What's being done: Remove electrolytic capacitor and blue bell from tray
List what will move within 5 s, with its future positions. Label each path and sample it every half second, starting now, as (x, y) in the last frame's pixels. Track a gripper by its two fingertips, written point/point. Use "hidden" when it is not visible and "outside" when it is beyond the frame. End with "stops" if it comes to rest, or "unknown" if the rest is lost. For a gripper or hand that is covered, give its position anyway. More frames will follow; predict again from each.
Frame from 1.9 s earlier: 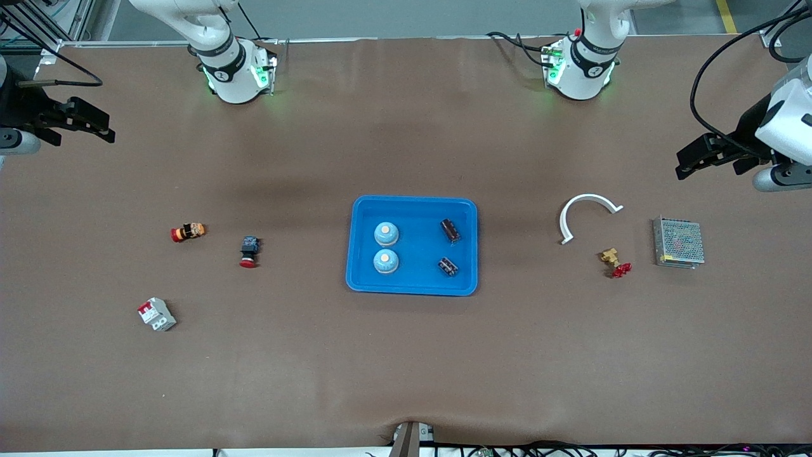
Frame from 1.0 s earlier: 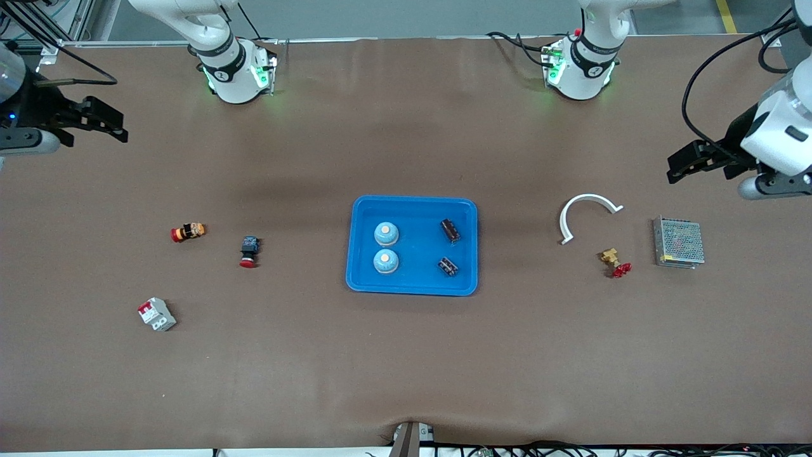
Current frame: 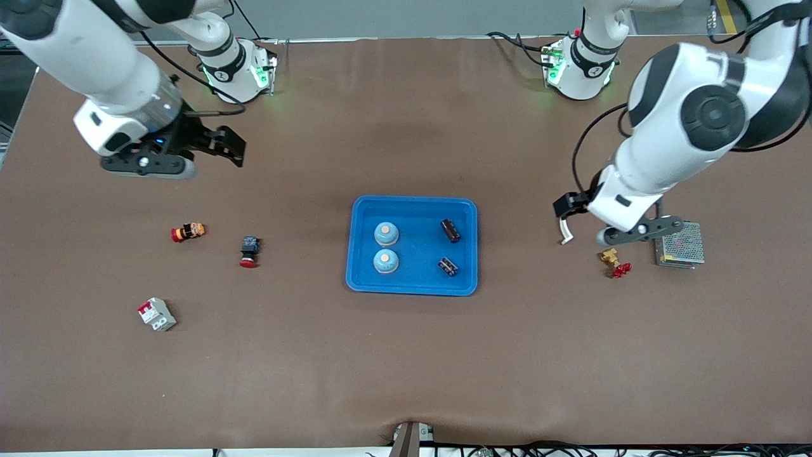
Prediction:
robot's left gripper: (563, 215)/(606, 207) (506, 230)/(543, 219) (465, 236)/(490, 226) (450, 237)/(469, 226) (443, 238)/(461, 227) (442, 238)/(457, 228) (445, 236)/(454, 230) (458, 237)/(468, 231) (521, 244)/(532, 238) (589, 245)/(601, 240) (603, 241)/(614, 237)
robot's right gripper: (195, 161)/(241, 162) (264, 181)/(307, 184) (311, 203)/(350, 205) (338, 211)/(376, 212) (344, 214)/(380, 214) (346, 216)/(382, 217) (358, 221)/(393, 220) (364, 225)/(398, 224) (367, 230)/(400, 228) stops

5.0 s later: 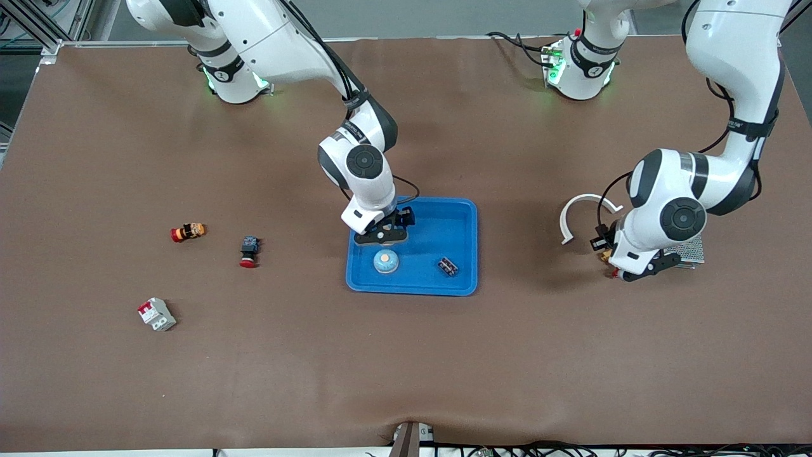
light blue bell: (386, 234) (386, 234) (386, 234) (386, 234) (386, 234) (353, 240) (312, 248) (275, 258) (242, 270) (209, 283) (194, 292)
robot's left gripper: (601, 241)/(613, 237) (592, 232)/(603, 228) (586, 231)/(596, 227) (584, 241)/(611, 230) (599, 242)/(638, 228) (565, 241)/(603, 226) (510, 253)/(542, 234) (463, 265)/(491, 244) (434, 269)/(454, 250) (433, 271)/(447, 255) (438, 273)/(452, 258)
robot's right gripper: (372, 231)/(403, 228) (371, 232)/(402, 229) (370, 232)/(402, 229) (372, 233)/(402, 230) (377, 235)/(399, 233) (374, 233)/(397, 231) (314, 243)/(340, 237) (238, 265)/(263, 254) (182, 280)/(206, 264) (175, 294)/(195, 277) (181, 301)/(200, 284)

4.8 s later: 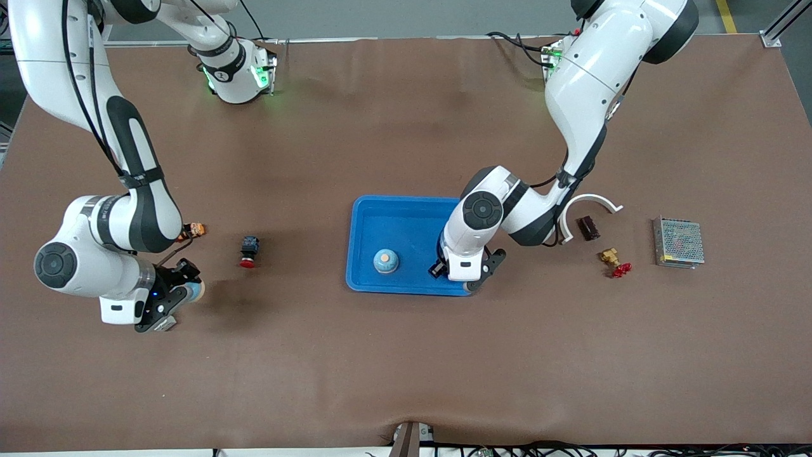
robot's left gripper: (436, 272)/(450, 258) (438, 270)/(450, 258) (440, 269)/(448, 261) (451, 273)/(460, 265) (500, 276)/(512, 269) (551, 277)/(563, 271) (582, 275)/(594, 270) (581, 274)/(592, 270) (579, 274)/(590, 270) (573, 280)/(604, 270) (586, 283)/(621, 272)
robot's right gripper: (178, 297)/(197, 280) (183, 303)/(201, 285) (187, 306)/(204, 288) (188, 307)/(205, 290) (190, 307)/(207, 290) (186, 309)/(207, 288) (182, 311)/(208, 286) (173, 308)/(204, 288) (235, 283)/(273, 277) (294, 263)/(332, 268) (321, 262)/(357, 271)

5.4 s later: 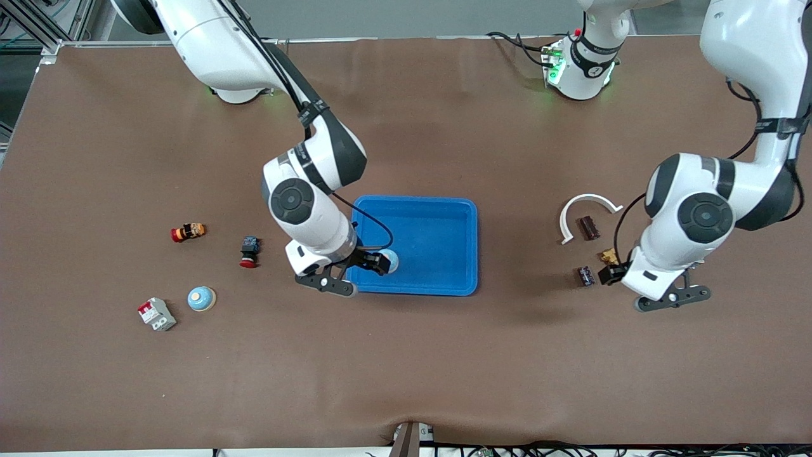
light blue bell: (386, 260) (386, 260) (386, 260) (386, 260) (386, 260) (386, 260) (386, 260) (386, 260) (386, 260) (378, 258) (333, 263)
robot's left gripper: (609, 282)/(648, 273) (633, 271)/(677, 263) (649, 259)/(695, 250) (666, 233)/(717, 226) (684, 192)/(740, 187) (690, 161)/(746, 158) (689, 155)/(745, 152) stops
robot's right gripper: (346, 263)/(381, 271) (357, 260)/(392, 266) (366, 259)/(400, 263) (370, 258)/(403, 261) (369, 260)/(401, 263) (368, 262)/(401, 265) (369, 263)/(400, 265) (374, 264)/(396, 266) (374, 264)/(397, 265) (367, 255)/(391, 257) (317, 264)/(343, 262)

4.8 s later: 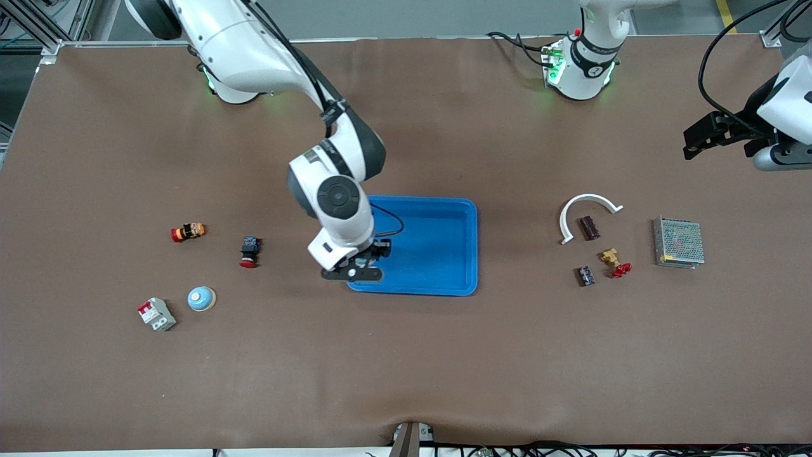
light blue bell: (369, 256) (293, 271) (263, 286) (234, 302) (222, 309) stops
robot's right gripper: (350, 256)/(376, 256) (277, 275)/(303, 270) (219, 296)/(245, 286) (212, 314)/(235, 301) (207, 322)/(229, 306) (214, 324)/(234, 309) (215, 325)/(234, 308) (217, 325)/(235, 309) (218, 325)/(236, 309) (217, 326)/(238, 308) (214, 328)/(241, 305)

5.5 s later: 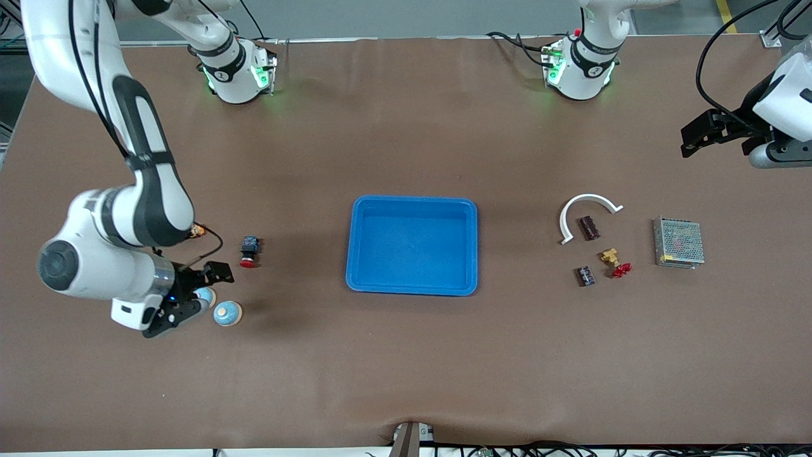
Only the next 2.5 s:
robot's right gripper: (198, 296)/(230, 278) (161, 243)/(201, 231) (128, 184)/(173, 177) (89, 169)/(134, 167) stops

